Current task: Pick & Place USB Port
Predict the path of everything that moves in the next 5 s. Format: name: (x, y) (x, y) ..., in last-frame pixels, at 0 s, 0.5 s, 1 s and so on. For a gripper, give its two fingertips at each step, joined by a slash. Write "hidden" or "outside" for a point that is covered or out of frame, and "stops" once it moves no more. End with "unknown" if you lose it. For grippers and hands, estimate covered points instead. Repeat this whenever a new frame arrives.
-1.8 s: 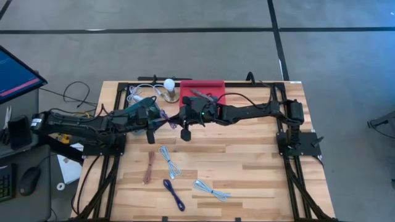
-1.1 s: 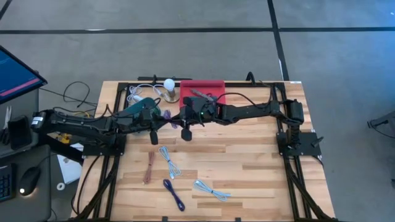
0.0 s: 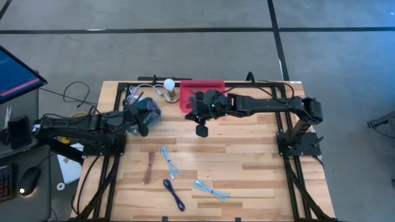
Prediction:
purple USB cable: (148, 107) (141, 108) (139, 107) (139, 107) (142, 108) (146, 110) stops
robot's left gripper: (152, 109)/(152, 110) (145, 109)/(145, 109) (142, 108)/(143, 109) (141, 110)/(141, 110) (142, 113)/(142, 113) (141, 111)/(145, 113) (161, 120)/(161, 122) (168, 128)/(168, 129) (166, 122)/(166, 123) (176, 129)/(176, 130) (175, 132)/(175, 133)
robot's right gripper: (185, 119)/(185, 118) (188, 121)/(188, 120) (206, 119)/(206, 118) (224, 122)/(224, 121) (226, 121)/(226, 121) (227, 122)/(227, 121) (235, 124)/(235, 123) (236, 128)/(236, 127) (236, 128)/(236, 127) (234, 129)/(234, 128) (229, 133)/(229, 132)

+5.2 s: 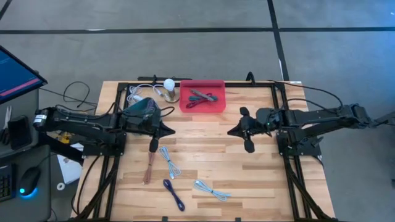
light blue USB cable: (170, 163) (170, 163) (170, 163) (170, 163) (170, 163) (170, 163) (170, 163) (170, 163) (170, 162) (172, 160) (178, 152)
robot's left gripper: (175, 132)/(175, 133) (176, 131)/(176, 132) (176, 138)/(176, 138) (181, 138)/(181, 138) (175, 145)/(175, 145) (172, 149)/(171, 152) (167, 152)/(165, 159) (166, 151)/(165, 157) (167, 153)/(166, 160) (168, 154)/(168, 158) (170, 155)/(170, 155)

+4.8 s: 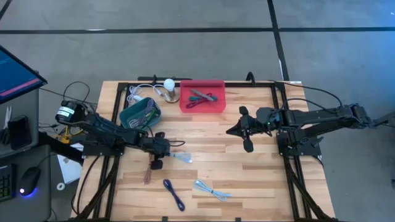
light blue USB cable: (176, 155) (181, 147) (169, 130) (158, 113) (152, 109) (146, 104) (144, 107) (143, 109) (144, 110) stops
robot's left gripper: (168, 156)/(168, 156) (173, 148)/(173, 148) (160, 125)/(160, 125) (152, 117)/(152, 117) (148, 113)/(148, 113) (141, 107)/(141, 107) (141, 112)/(141, 112) (139, 114)/(139, 114) (139, 115)/(140, 115) (141, 114)/(143, 115) (143, 114)/(145, 115)

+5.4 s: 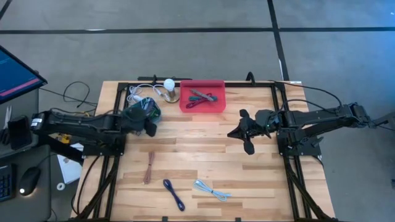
robot's left gripper: (151, 117)/(153, 118) (170, 127)/(170, 129) (169, 135)/(169, 138) (169, 134)/(169, 137) (169, 135)/(169, 137) (168, 139)/(168, 141) (166, 148)/(166, 151) stops
robot's right gripper: (227, 136)/(227, 136) (227, 136)/(227, 135) (226, 133)/(226, 132) (229, 141)/(229, 140) (240, 154)/(240, 154) (228, 166)/(228, 165) (221, 177)/(221, 176) (218, 187)/(218, 186) (212, 191)/(212, 188) (214, 195)/(214, 188) (214, 194)/(215, 191)

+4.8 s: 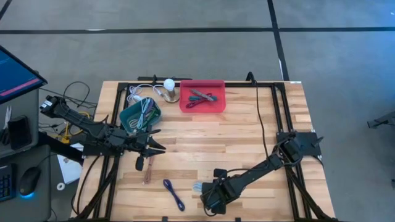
light blue USB cable: (210, 191) (210, 192) (212, 178) (216, 154) (218, 134) (212, 127) (206, 121) (200, 119) (196, 117) stops
robot's left gripper: (166, 149)/(165, 152) (166, 149)/(165, 152) (166, 149)/(165, 152) (166, 149)/(165, 152) (166, 137)/(166, 140) (166, 130)/(167, 132) (166, 119)/(167, 121) (165, 110)/(166, 112) (170, 110)/(171, 112) (177, 113)/(178, 117) (177, 112)/(180, 119)
robot's right gripper: (214, 195)/(215, 189) (214, 192)/(214, 192) (215, 183)/(215, 183) (220, 148)/(220, 148) (226, 130)/(226, 130) (221, 124)/(221, 124) (209, 122)/(209, 122) (202, 118)/(202, 118) (199, 118)/(199, 118) stops

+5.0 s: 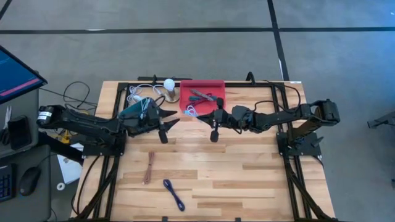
light blue USB cable: (195, 115) (187, 118) (180, 120) (179, 119) (180, 119) (168, 110) (154, 109) (144, 110) (138, 111) stops
robot's left gripper: (177, 112)/(180, 119) (179, 117)/(180, 124) (179, 117)/(180, 123) (179, 118)/(180, 121) (180, 120)/(180, 121) (169, 111)/(169, 111) (156, 106)/(156, 106) (148, 108)/(148, 108) (142, 114)/(142, 114) (141, 113)/(144, 115) (152, 117)/(155, 119)
robot's right gripper: (197, 117)/(197, 117) (191, 120)/(191, 120) (183, 122)/(183, 122) (183, 123)/(183, 123) (185, 124)/(185, 123) (198, 122)/(198, 121) (211, 122)/(211, 120) (213, 123)/(213, 121) (213, 123)/(213, 122) (213, 123)/(213, 122) (218, 122)/(218, 120)

